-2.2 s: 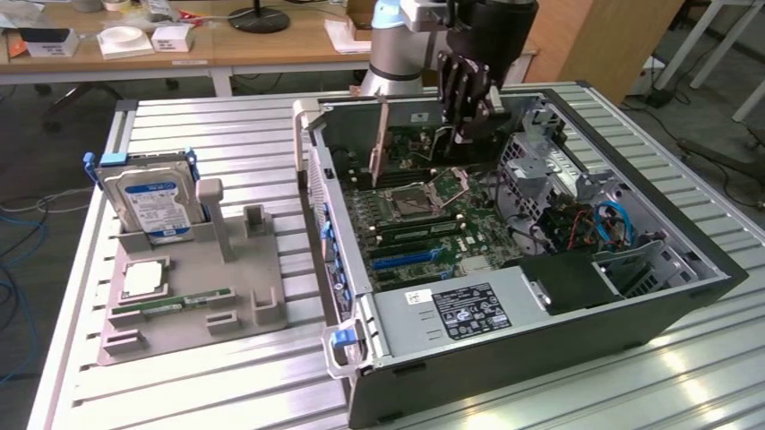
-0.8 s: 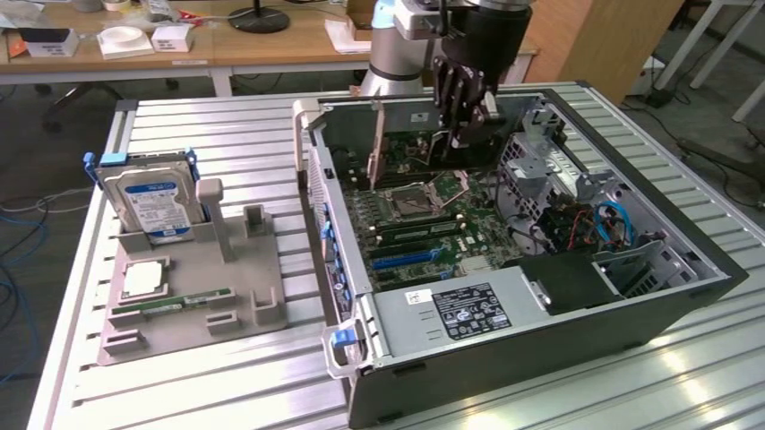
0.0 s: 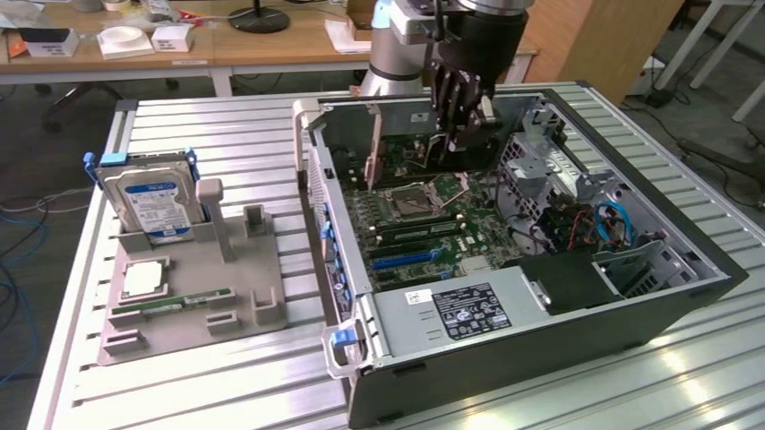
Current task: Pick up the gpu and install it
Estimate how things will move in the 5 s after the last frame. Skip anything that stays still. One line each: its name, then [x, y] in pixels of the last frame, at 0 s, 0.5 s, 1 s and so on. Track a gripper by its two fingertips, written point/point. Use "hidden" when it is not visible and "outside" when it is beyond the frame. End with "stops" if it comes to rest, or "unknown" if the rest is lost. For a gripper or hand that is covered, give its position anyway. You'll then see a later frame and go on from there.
graphics card: [432, 155] [430, 158] [428, 161] [426, 164] [426, 168] [426, 172] [427, 176] [427, 182] [425, 186] [423, 191] [421, 197]
gripper: [442, 153]/[447, 162] [440, 155]/[445, 164] [438, 158]/[443, 167] [435, 161]/[440, 171] [435, 165]/[440, 174] [437, 169]/[442, 178] [438, 174]/[443, 183] [438, 178]/[443, 188] [436, 182]/[441, 192] [434, 188]/[439, 198] [431, 193]/[436, 203]

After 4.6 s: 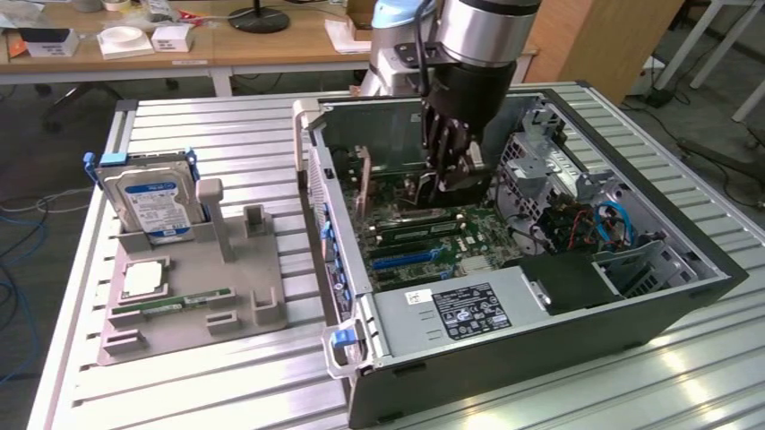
graphics card: [423, 192] [421, 198] [419, 202] [418, 205] [418, 208] [417, 211] [416, 215] [416, 218] stops
gripper: [433, 189]/[438, 199] [431, 194]/[436, 204] [429, 199]/[433, 209] [428, 202]/[433, 212] [428, 205]/[433, 215] [427, 207]/[432, 218] [426, 210]/[431, 221] [425, 214]/[429, 224] stops

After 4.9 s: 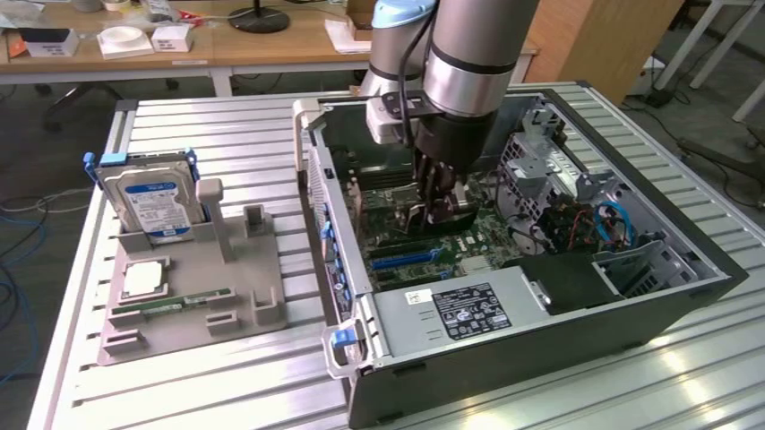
graphics card: [415, 221] [414, 223] [413, 226] [412, 229] [411, 232] [410, 234] stops
gripper: [424, 218]/[428, 228] [423, 220]/[427, 230] [422, 222]/[427, 233] [422, 225]/[426, 235] [421, 228]/[425, 238] [420, 230]/[425, 241] stops

